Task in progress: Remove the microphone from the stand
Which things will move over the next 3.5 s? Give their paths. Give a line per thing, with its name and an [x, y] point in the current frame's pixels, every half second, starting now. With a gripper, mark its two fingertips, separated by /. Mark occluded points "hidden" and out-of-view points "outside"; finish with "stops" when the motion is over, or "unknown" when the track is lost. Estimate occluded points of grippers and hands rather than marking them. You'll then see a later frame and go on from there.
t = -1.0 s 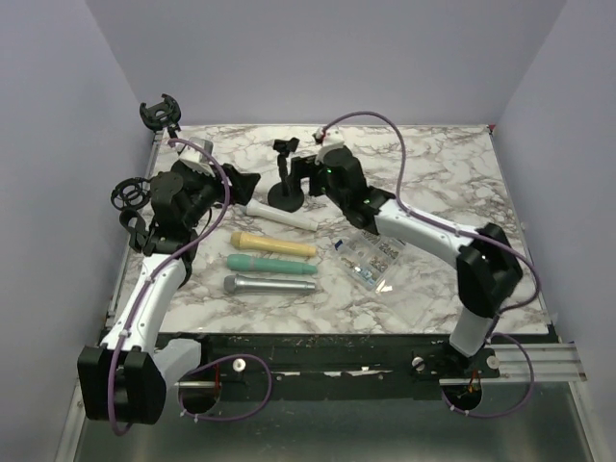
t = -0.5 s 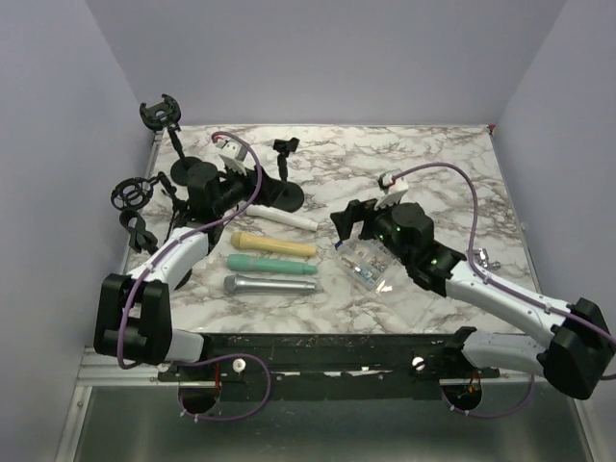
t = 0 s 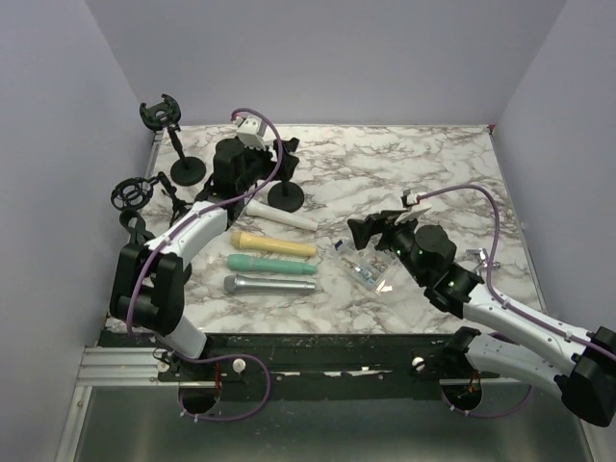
short black microphone stand with clip: [286, 178] [285, 177] [274, 168] [241, 131] [226, 119] [220, 122] stops
robot's left gripper: [275, 154]/[298, 159] [278, 142]/[297, 146] [268, 135]/[282, 138] [230, 97]/[244, 98] [213, 89]/[227, 90] [201, 91]/[231, 88] [195, 92]/[227, 88] [214, 165]/[245, 175]
robot's right gripper: [350, 219]/[381, 211] [353, 218]/[384, 210] [352, 219]/[383, 211] [347, 222]/[379, 215] [343, 225]/[374, 217] [339, 217]/[372, 210] [350, 221]/[383, 216] [392, 219]/[426, 219]

